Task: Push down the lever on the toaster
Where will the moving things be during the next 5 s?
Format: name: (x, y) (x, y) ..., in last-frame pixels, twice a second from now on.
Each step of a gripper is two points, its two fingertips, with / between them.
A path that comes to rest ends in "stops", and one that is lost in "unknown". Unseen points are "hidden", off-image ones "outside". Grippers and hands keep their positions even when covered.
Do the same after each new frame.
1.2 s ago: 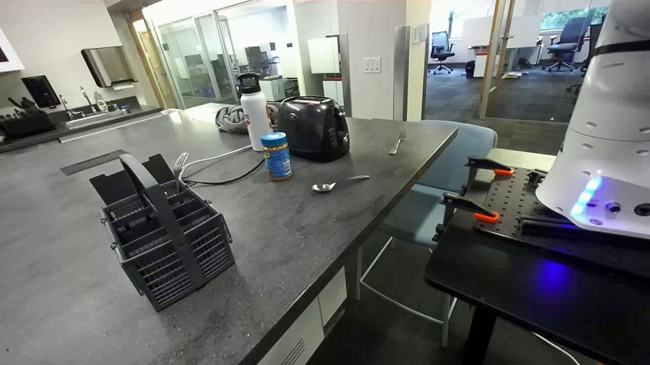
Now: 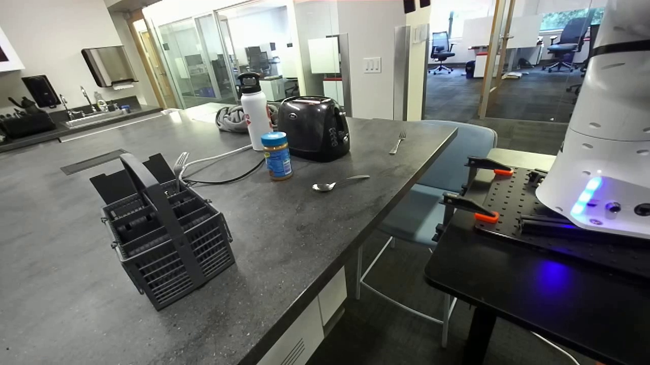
black toaster lever: (340, 112) (340, 112) (340, 112) (340, 112) (340, 112) (340, 112) (340, 112) (340, 114) (340, 119) (341, 124) (342, 128)
robot gripper: (409, 12)/(427, 6) (363, 66)/(385, 59) (362, 71)/(380, 64) (349, 98)/(356, 96) (342, 109)/(345, 108) (341, 110)/(344, 109) (339, 110)/(342, 109) (337, 113)/(340, 112) (336, 118)/(339, 117) (337, 123)/(340, 122) (339, 127)/(342, 126)

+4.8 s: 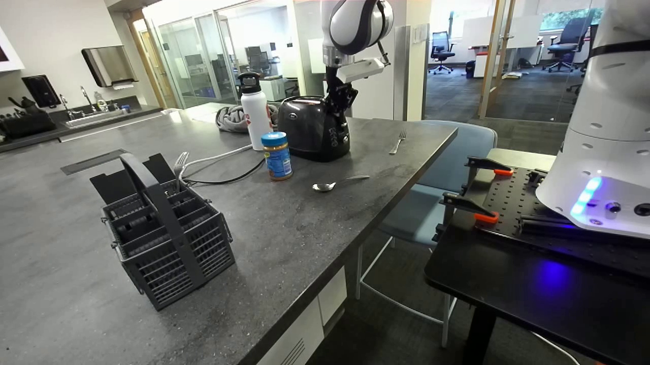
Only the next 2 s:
robot gripper: (338, 126)/(341, 125) (339, 128)/(342, 127) (340, 130)/(343, 129) (345, 117)/(348, 116) (350, 104)/(353, 103)

